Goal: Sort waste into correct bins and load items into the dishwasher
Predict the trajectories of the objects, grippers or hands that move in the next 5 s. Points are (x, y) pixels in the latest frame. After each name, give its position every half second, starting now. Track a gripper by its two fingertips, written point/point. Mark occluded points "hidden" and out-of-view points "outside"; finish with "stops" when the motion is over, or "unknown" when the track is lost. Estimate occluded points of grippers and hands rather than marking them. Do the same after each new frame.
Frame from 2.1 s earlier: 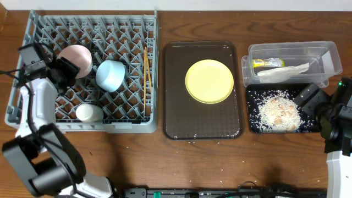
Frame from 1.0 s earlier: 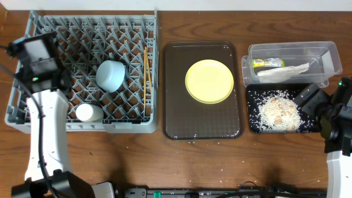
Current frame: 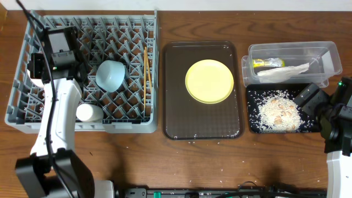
pink bowl: (43, 73) (58, 69) (52, 66) (60, 67) (64, 68) (69, 70) (74, 71) (82, 71) stops
robot's left gripper: (31, 67)/(32, 68) (47, 64)/(48, 64) (40, 57)/(41, 58) (52, 60)/(53, 61) (56, 60)/(58, 61) (63, 56)/(72, 62) (69, 54)/(82, 63) (72, 46)/(95, 51) (95, 80)/(122, 78) (113, 85)/(142, 84) (114, 87)/(143, 86)
robot's right gripper: (305, 92)/(331, 113) (305, 92)/(331, 113) (305, 92)/(331, 113) (305, 92)/(331, 113) (305, 92)/(331, 113) (305, 92)/(331, 113) (305, 92)/(331, 113) (305, 92)/(331, 113) (305, 92)/(331, 113) (311, 79)/(337, 100) (286, 77)/(307, 91)

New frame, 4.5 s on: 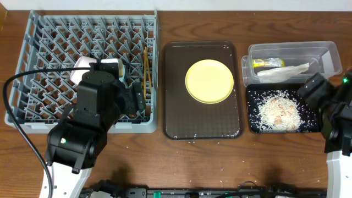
yellow plate: (209, 81) (209, 81) (209, 81) (207, 81) (199, 87) (203, 73) (186, 89) (158, 81) hidden hidden (140, 65)
robot's left gripper: (113, 85)/(142, 84) (114, 87)/(143, 86) (114, 85)/(144, 85) (114, 88)/(144, 87) (114, 87)/(144, 87) (134, 82)/(163, 85) (160, 86)/(175, 89) (143, 79)/(146, 79) (119, 71)/(122, 71) (133, 68)/(136, 69) (133, 66)/(136, 66)
robot's right gripper: (311, 79)/(337, 100) (286, 77)/(307, 91) (217, 90)/(230, 95) (219, 93)/(227, 99) (218, 98)/(218, 98) (227, 76)/(227, 76) (208, 82)/(208, 82) (208, 83)/(221, 79) (213, 82)/(231, 79) stops

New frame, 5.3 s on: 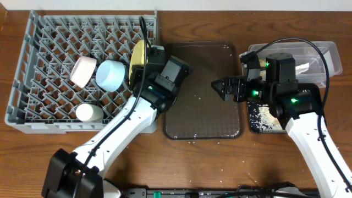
yellow plate: (140, 65) (139, 68) (140, 73) stops
robot's left gripper: (134, 67)/(136, 67) (131, 70)/(134, 70) (128, 71)/(142, 74) (132, 67)/(154, 71) (125, 75)/(156, 78) (67, 113)/(106, 114) (72, 120)/(110, 122) (72, 131)/(109, 134) stops
robot's right gripper: (213, 84)/(231, 82) (213, 84)/(231, 82) (213, 84)/(231, 82) (213, 84)/(231, 82) (216, 83)/(238, 81) (235, 84)/(262, 75) (234, 108)/(260, 104) (263, 94)/(297, 89) (259, 112)/(291, 109) (257, 112)/(287, 110) (256, 113)/(286, 111)

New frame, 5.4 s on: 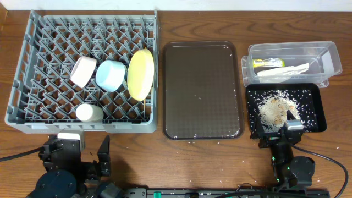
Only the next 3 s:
robot's left gripper: (72, 133)/(109, 136) (63, 126)/(98, 117) (71, 122)/(99, 111) (80, 118)/(105, 109) stops

